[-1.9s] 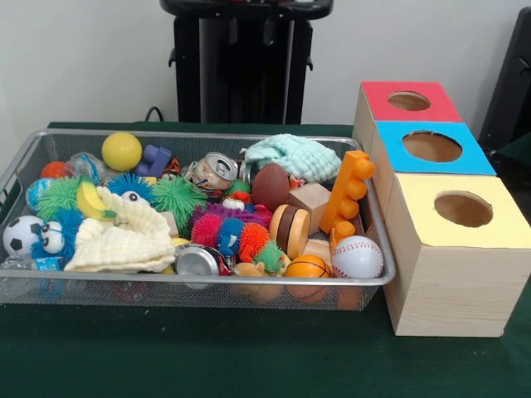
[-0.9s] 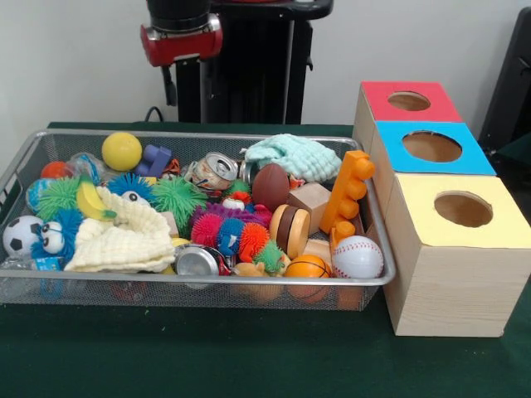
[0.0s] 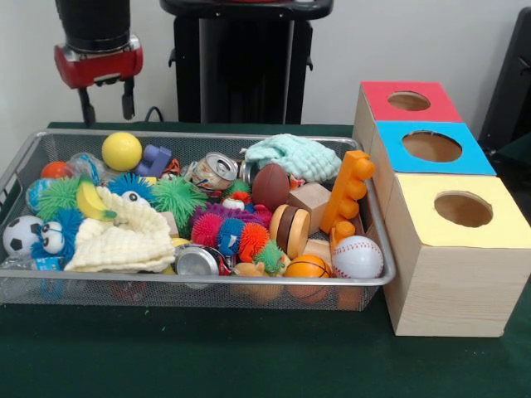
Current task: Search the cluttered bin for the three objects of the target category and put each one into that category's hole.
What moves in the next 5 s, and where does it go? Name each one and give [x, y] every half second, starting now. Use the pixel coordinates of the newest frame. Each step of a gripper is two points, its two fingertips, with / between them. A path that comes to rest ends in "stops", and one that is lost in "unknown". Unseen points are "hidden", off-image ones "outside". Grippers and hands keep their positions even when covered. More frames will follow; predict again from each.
crumpled clear plastic bottle: [87, 170] [87, 170] [87, 170] [87, 170] [87, 170] [88, 171] [91, 174] [91, 175] [89, 170] [71, 145] [61, 112]
gripper: [121, 120]/[94, 128] [101, 148]/[74, 156] [81, 172]/[54, 182] [71, 171]/[46, 183] [78, 162]/[56, 175] [79, 162]/[57, 176] [96, 168]/[75, 183] [91, 171]/[80, 179] [87, 168]/[87, 168] [68, 141]/[68, 141] [50, 97]/[50, 97]

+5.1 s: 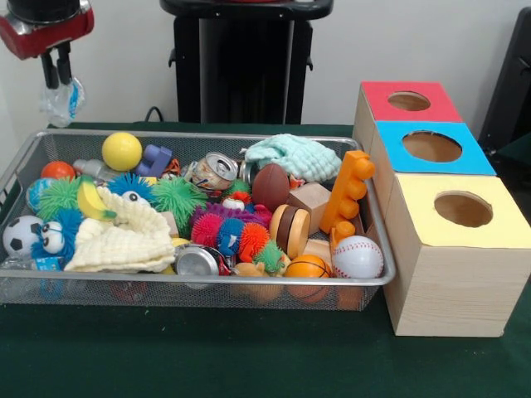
crumpled clear plastic bottle: [63, 102] [138, 82] [247, 95] [344, 101] [431, 91] [451, 104] hidden hidden hidden hidden hidden
gripper: [55, 88]/[55, 88] [124, 71]/[124, 71] [236, 77]/[236, 77] [358, 99]/[358, 99] [426, 76]/[426, 76] [442, 62]/[442, 62] [440, 75]/[440, 75] [443, 94]/[443, 94] [431, 93]/[431, 93] [390, 98]/[390, 98] [314, 126]/[314, 126]

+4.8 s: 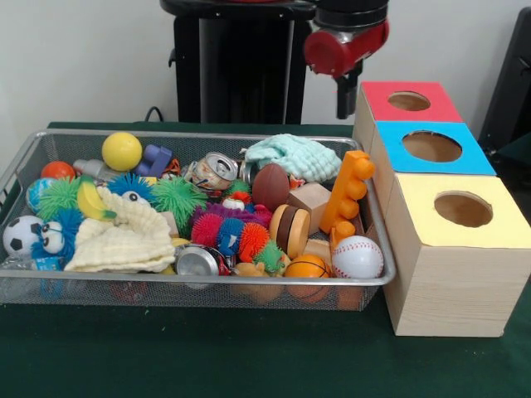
gripper: [345, 115]/[345, 115] [261, 128]/[261, 128] [148, 136]/[148, 136] [75, 189]/[75, 189] [48, 258]/[48, 258] [39, 281]/[39, 281] [11, 261]/[11, 261] [0, 236]/[0, 236] [4, 228]/[4, 228] outside outside

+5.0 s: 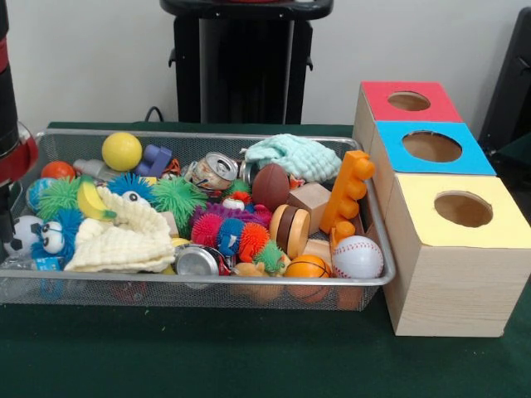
gripper: outside [3, 265]/[3, 265] [16, 263]/[16, 263] [41, 258]/[33, 266] [51, 249]/[26, 274] [50, 250]/[26, 275] [41, 247]/[16, 272] [25, 240]/[1, 263] [21, 233]/outside [22, 232]/outside [32, 239]/[10, 262]

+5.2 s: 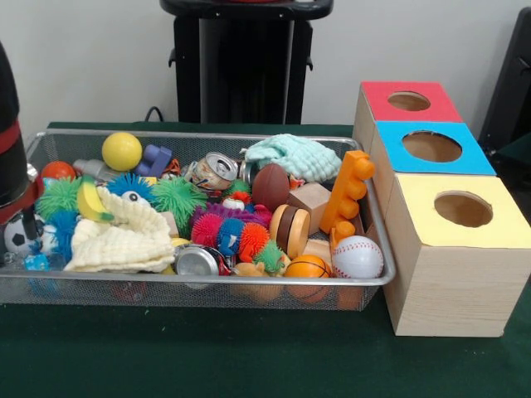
clear plastic bottle with blue label: [32, 274] [26, 265] [28, 262] [22, 261] [20, 261] [55, 258] [61, 249] [62, 232] [72, 202] [92, 161] [189, 201]
small soccer ball: [26, 235] [25, 235] [27, 235] [28, 235] [28, 235] [25, 237] [23, 242] stops
blue spiky toy with eyes: [60, 238] [58, 240] [57, 240] [57, 240] [57, 240] [71, 234] [80, 230] [82, 229] [53, 249] stops
pale yellow cloth: [123, 239] [123, 240] [123, 240] [123, 240] [123, 240] [129, 238] [134, 237] [134, 237] [128, 239] stops
gripper: [29, 244]/[6, 267] [17, 265]/outside [24, 272]/outside [11, 275]/outside [12, 274]/[1, 284] [44, 267]/[36, 276] [50, 260]/[41, 268] [48, 238]/[40, 246] [58, 211]/[51, 219] [81, 178]/[75, 185] [127, 129]/[127, 129]

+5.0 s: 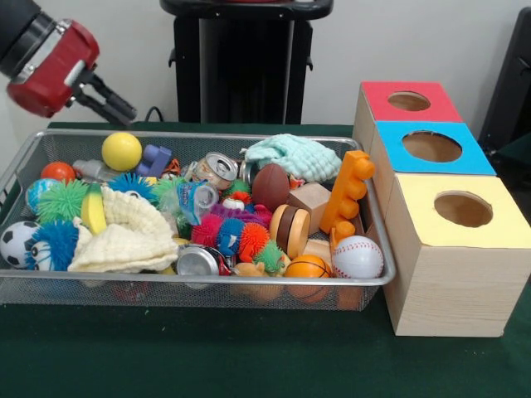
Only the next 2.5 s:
gripper: [127, 129]/[127, 129] [196, 89]/[196, 89] [243, 103]/[243, 103] [261, 97]/[261, 97] [237, 90]/[237, 90] [226, 108]/[226, 108]

